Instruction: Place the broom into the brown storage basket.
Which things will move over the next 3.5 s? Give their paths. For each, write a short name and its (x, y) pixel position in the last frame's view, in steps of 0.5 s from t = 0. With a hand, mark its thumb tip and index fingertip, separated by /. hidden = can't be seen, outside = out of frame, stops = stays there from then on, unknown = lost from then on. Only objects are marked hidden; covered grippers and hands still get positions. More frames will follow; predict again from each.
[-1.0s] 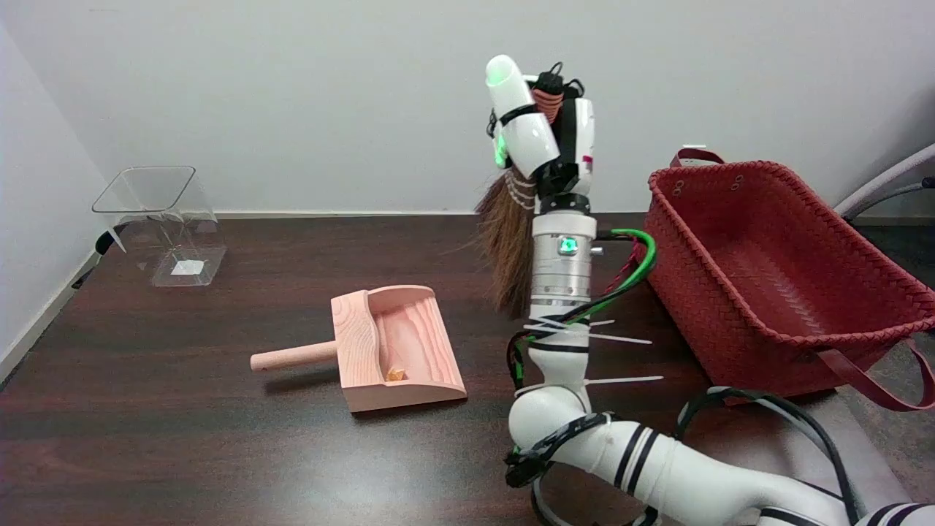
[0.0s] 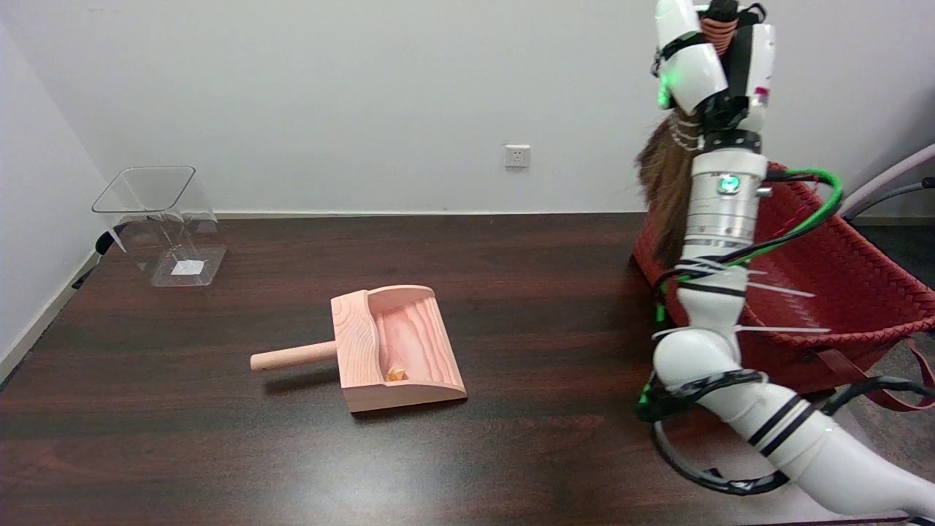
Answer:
brown bristle hand broom: (688, 137) (742, 127) (770, 143) (772, 181) (757, 209) (735, 218) (726, 232) (734, 257)
white robot hand: (671, 1)/(704, 7) (710, 0)/(744, 0) (729, 16)/(760, 20) (734, 70)/(762, 73) (723, 113)/(749, 115) (687, 123)/(714, 126) (668, 146)/(694, 146) (666, 145)/(704, 117)

